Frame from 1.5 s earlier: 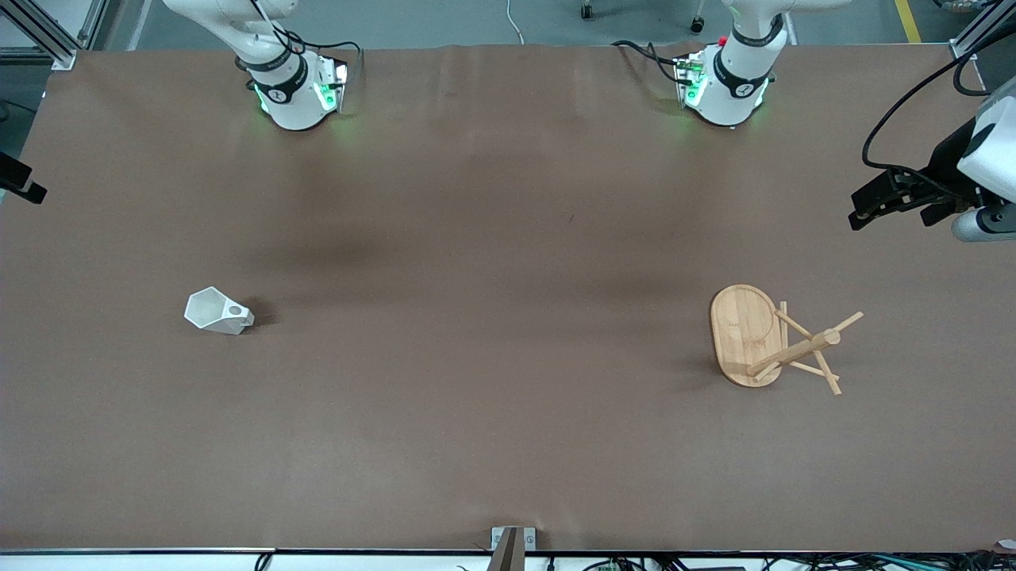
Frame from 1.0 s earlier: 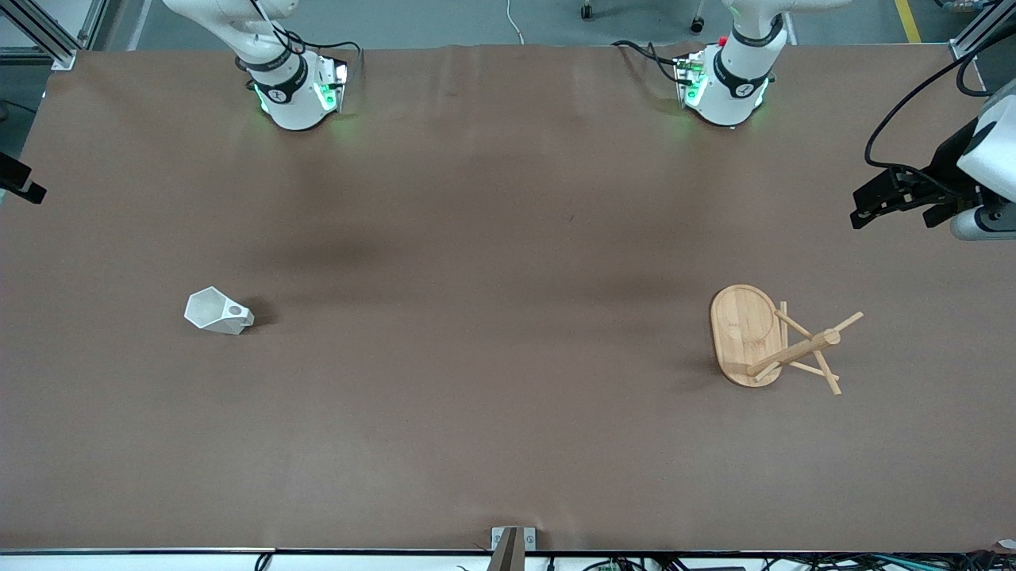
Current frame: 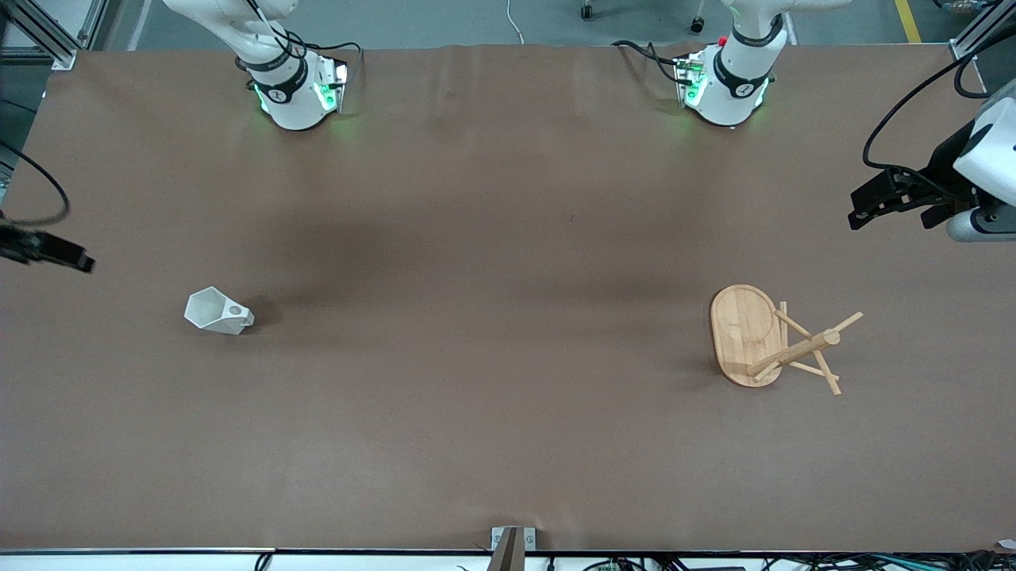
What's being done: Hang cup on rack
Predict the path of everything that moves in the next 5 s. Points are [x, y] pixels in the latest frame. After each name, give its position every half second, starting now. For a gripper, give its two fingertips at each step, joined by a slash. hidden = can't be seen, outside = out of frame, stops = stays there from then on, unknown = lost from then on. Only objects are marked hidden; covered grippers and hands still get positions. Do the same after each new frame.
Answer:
white faceted cup: [216, 311] [216, 311] [216, 311] [216, 311] [216, 310] [253, 297] [346, 271] [440, 244] [506, 214] [551, 205] [552, 204]
robot's left gripper: [855, 223]/[921, 222] [853, 224]/[920, 223] [852, 225]/[919, 223] [852, 225]/[919, 224] [852, 225]/[919, 224] [853, 225]/[919, 224] [853, 226]/[919, 225] [841, 223]/[908, 231] [817, 204]/[879, 238] [702, 155]/[745, 205] [635, 110]/[661, 166]
robot's right gripper: [31, 257]/[88, 265] [116, 311]/[162, 316] [161, 305]/[202, 308] [183, 313]/[208, 314] [196, 315]/[198, 316] [196, 316]/[198, 315] [306, 290]/[307, 289] [434, 252]/[434, 251] [497, 222]/[498, 222] [541, 213]/[541, 212] [542, 213]/[542, 212]

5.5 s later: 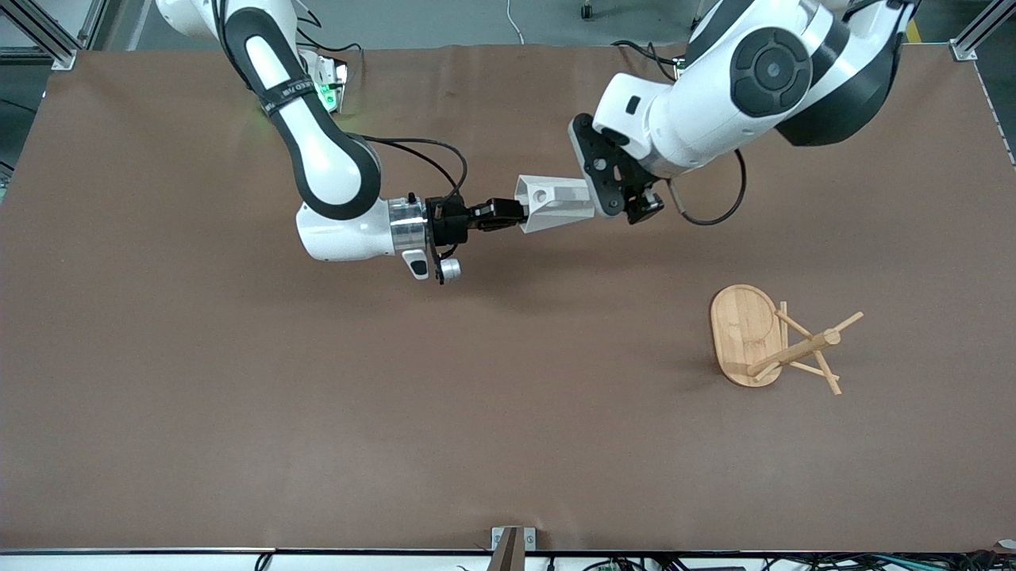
white faceted cup: [554, 203] [557, 199] [560, 194] [562, 192] [562, 193] [562, 194] [562, 194] [562, 195] [562, 195] [566, 199] [604, 227]
robot's left gripper: [597, 151]/[616, 205] [578, 153]/[589, 209] [583, 153]/[589, 207] [588, 155]/[594, 209] [588, 163]/[593, 212] [585, 172]/[589, 213] [586, 176]/[588, 213] [586, 177]/[588, 214] [587, 178]/[588, 215] [585, 179]/[586, 216] [630, 206]/[635, 243]
robot's right gripper: [545, 210]/[545, 210] [554, 201]/[554, 201] [556, 198]/[557, 197] [554, 200]/[555, 200] [553, 202]/[554, 201] [553, 202]/[554, 201] [554, 202]/[555, 201] [554, 202]/[555, 201] [554, 202]/[555, 202] [550, 206]/[560, 196] [514, 235]/[527, 222]

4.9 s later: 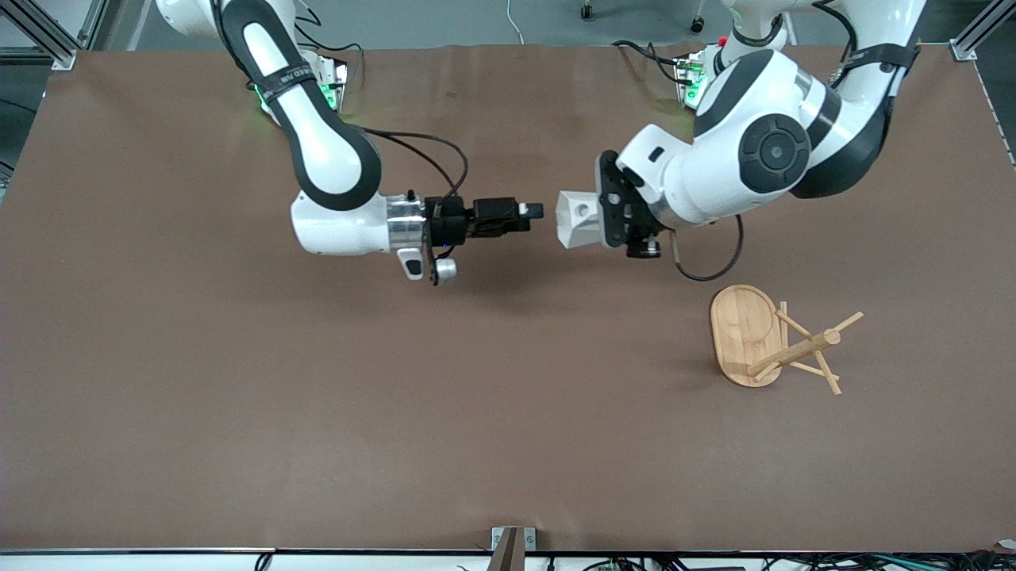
white faceted cup: [591, 219] [656, 260] [698, 290] [726, 310] [737, 314] [750, 318] [758, 320] [770, 319] [779, 342] [780, 352] [778, 344]
robot's left gripper: [619, 201]/[622, 238] [679, 231]/[693, 266] [731, 256]/[757, 284] [729, 271]/[755, 295] [736, 274]/[762, 296] [742, 281]/[768, 302] [754, 284]/[779, 303] [760, 283]/[785, 301] [762, 271]/[795, 293] [783, 268]/[826, 286] [792, 218]/[849, 227]
robot's right gripper: [530, 223]/[543, 211] [415, 275]/[434, 265] [241, 288]/[277, 290] [95, 254]/[148, 259] [33, 181]/[96, 187] [4, 178]/[69, 186] [4, 179]/[69, 187] [4, 179]/[69, 187] [3, 179]/[69, 187] [3, 179]/[69, 188] outside/[63, 191]

